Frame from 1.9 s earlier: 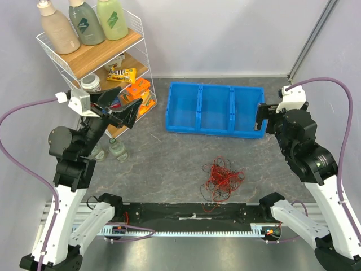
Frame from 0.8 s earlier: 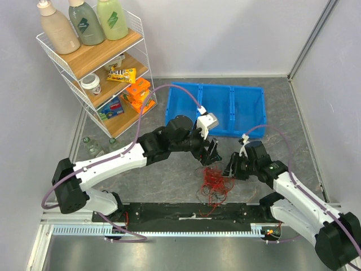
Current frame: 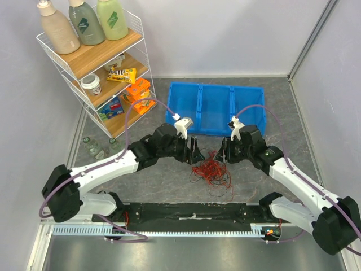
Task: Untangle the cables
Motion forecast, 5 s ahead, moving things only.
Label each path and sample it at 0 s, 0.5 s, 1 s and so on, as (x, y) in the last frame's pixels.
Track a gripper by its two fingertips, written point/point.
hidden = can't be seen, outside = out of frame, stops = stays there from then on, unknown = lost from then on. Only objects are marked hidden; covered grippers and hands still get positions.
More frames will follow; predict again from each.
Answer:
short black cable: (210, 165) (209, 165) (206, 158) (169, 118) (182, 116) (189, 135) (192, 143) hidden (245, 116) (240, 114) (240, 114)
thin short red cable: (212, 171) (211, 170) (210, 170) (192, 168) (186, 169) (184, 169) stops
thick red cable: (213, 172) (213, 172) (212, 171) (193, 168) (187, 170) (186, 170) stops
long red cable: (212, 171) (211, 170) (210, 170) (193, 168) (187, 170) (185, 170) stops
long black cable: (212, 177) (212, 177) (211, 177) (197, 175) (193, 174) (192, 174) stops
robot's left gripper: (193, 154)/(204, 158) (196, 161)/(207, 163) (198, 149)/(198, 149) (157, 110)/(157, 110) (176, 108)/(176, 108) (182, 134)/(182, 134) (189, 139)/(189, 139) (167, 133)/(181, 137) (171, 160)/(184, 163) (178, 163)/(188, 166) (184, 166)/(185, 166)
robot's right gripper: (214, 158)/(220, 158) (218, 170)/(220, 170) (220, 169)/(220, 169) (229, 164)/(229, 164) (202, 162)/(210, 156) (206, 147)/(217, 134) (189, 151)/(192, 147) (222, 121)/(222, 121) (239, 113)/(248, 114) (199, 162)/(207, 157) (193, 176)/(200, 171)

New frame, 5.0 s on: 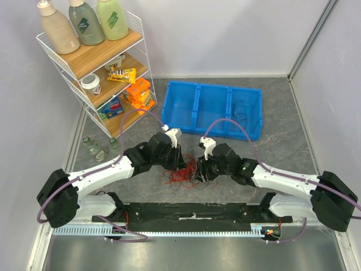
thin short red cable: (183, 172) (183, 172) (183, 172) (183, 172) (183, 170) (184, 168) (181, 165) (169, 148) (161, 144) (159, 142) (167, 132)
thick red cable: (184, 172) (184, 172) (184, 172) (184, 172) (185, 170) (187, 168) (186, 168) (187, 165) (184, 162) (181, 164) (180, 169)
long red cable: (183, 172) (183, 172) (183, 172) (183, 172) (184, 171) (186, 169) (185, 168) (187, 165) (183, 162) (181, 164) (178, 169)
robot's left gripper: (183, 166)/(186, 166) (178, 167)/(185, 168) (187, 158)/(193, 159) (190, 162)/(190, 163) (179, 147)/(194, 153) (154, 170)/(171, 171) (160, 163)/(160, 163) (150, 110)/(150, 110) (144, 106)/(144, 106) (148, 105)/(148, 105) (155, 112)/(155, 112)
robot's right gripper: (193, 177)/(200, 172) (199, 174)/(199, 174) (203, 178)/(203, 178) (203, 179)/(203, 179) (215, 174)/(215, 174) (220, 171)/(220, 171) (217, 174)/(217, 174) (217, 175)/(217, 175) (213, 175)/(220, 172) (167, 172)/(176, 159) (167, 144)/(167, 144)

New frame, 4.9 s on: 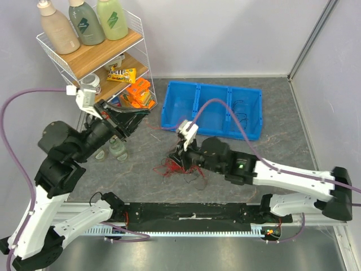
thin short red cable: (165, 132) (176, 131) (193, 119) (211, 105) (208, 100) (208, 103) (201, 106) (204, 107) (209, 112) stops
thick red cable: (180, 168) (175, 172) stops
long red cable: (179, 168) (173, 172) stops
long black cable: (185, 173) (175, 178) (170, 180) (170, 180) (170, 180) (170, 180) (170, 180) (170, 180) (170, 180) (170, 180) (173, 181)
robot's left gripper: (150, 108)/(150, 108) (170, 127)/(170, 127) (193, 127)/(193, 127) (183, 119)/(196, 117) (163, 137)/(176, 138) (159, 149)/(172, 150) (157, 149)/(169, 150) (153, 150)/(165, 151) (153, 160)/(167, 159) (163, 169)/(166, 168) (157, 165)/(169, 165)
robot's right gripper: (167, 153)/(167, 153) (193, 116)/(193, 116) (202, 115)/(202, 115) (224, 79)/(224, 79) (218, 79)/(218, 79) (224, 91)/(224, 91) (203, 96)/(203, 96) (217, 97)/(217, 97) (211, 105)/(222, 104) (192, 178)/(202, 173) (174, 183)/(182, 176)

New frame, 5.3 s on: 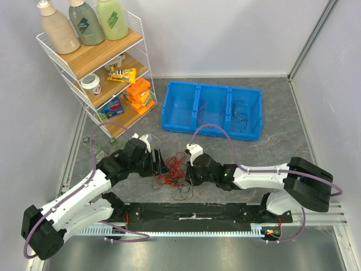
thick red cable: (174, 172) (176, 167) (179, 158) (183, 172) (190, 169) (190, 170) (192, 167) (192, 158) (181, 143) (176, 136) (177, 133)
long red cable: (174, 172) (179, 167) (195, 157) (203, 156) (200, 156) (198, 156) (199, 156) (201, 155) (189, 156) (167, 159) (166, 160)
long black cable: (175, 182) (182, 179) (197, 169) (206, 168) (206, 168) (206, 169) (205, 170) (204, 171) (192, 171) (171, 173) (171, 176)
robot's left gripper: (157, 173)/(168, 171) (164, 174)/(164, 174) (149, 139)/(149, 139) (138, 125)/(138, 125) (166, 166)/(180, 168) (170, 165)/(181, 167) (179, 157)/(182, 158) (172, 145)/(172, 145) (154, 125)/(154, 125) (162, 105)/(162, 105) (162, 101)/(162, 101)
robot's right gripper: (185, 178)/(187, 177) (190, 178)/(190, 178) (209, 167)/(209, 167) (221, 166)/(232, 165) (204, 168)/(217, 164) (195, 177)/(206, 172) (197, 175)/(208, 170) (210, 172)/(221, 171) (211, 166)/(226, 163) (187, 155)/(200, 145) (166, 137)/(167, 136)

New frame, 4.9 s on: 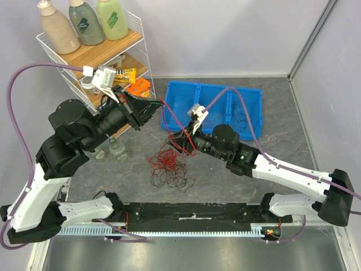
thick red cable: (177, 133) (183, 131) (188, 113) (207, 103) (207, 106) (210, 112) (205, 112) (206, 113) (210, 116) stops
robot's left gripper: (163, 101)/(163, 101) (146, 112)/(161, 115) (154, 141)/(167, 144) (162, 148)/(175, 151) (160, 149)/(173, 153) (162, 155)/(175, 157) (162, 160)/(175, 160) (163, 161)/(175, 161) (162, 162)/(174, 162) (161, 163)/(174, 163) (160, 164)/(173, 164)
robot's right gripper: (166, 139)/(168, 137) (179, 98)/(179, 98) (204, 73)/(204, 73) (217, 70)/(217, 70) (223, 66)/(223, 66) (213, 101)/(213, 101) (212, 106)/(223, 103) (207, 107)/(216, 107) (219, 106)/(219, 106) (221, 103)/(226, 102) (198, 125)/(209, 121)

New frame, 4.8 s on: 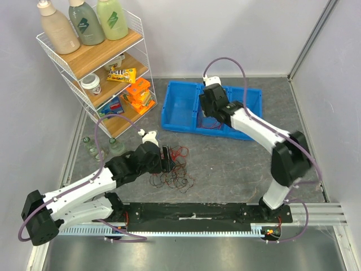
long red cable: (172, 161) (172, 161) (172, 161) (173, 159) (168, 156) (175, 164) (181, 169) (183, 168) (181, 162) (176, 150) (176, 146)
long black cable: (171, 176) (171, 176) (171, 176) (174, 172) (183, 162) (189, 172) (194, 181) (197, 184) (202, 183) (209, 178) (214, 172)
robot's left gripper: (160, 164)/(173, 164) (155, 163)/(169, 162) (163, 170)/(171, 170) (169, 169)/(169, 169) (164, 146)/(164, 146) (163, 140)/(163, 140) (167, 162)/(182, 165) (157, 174)/(171, 174) (168, 168)/(168, 168) (134, 126)/(134, 126) (123, 118)/(123, 118)
robot's right gripper: (208, 110)/(220, 107) (194, 179)/(201, 174) (192, 181)/(193, 180) (199, 163)/(199, 163) (230, 151)/(230, 151) (224, 156)/(225, 156) (210, 163)/(219, 160) (189, 178)/(194, 175) (193, 181)/(198, 179) (207, 170)/(212, 169) (223, 165)/(230, 165)

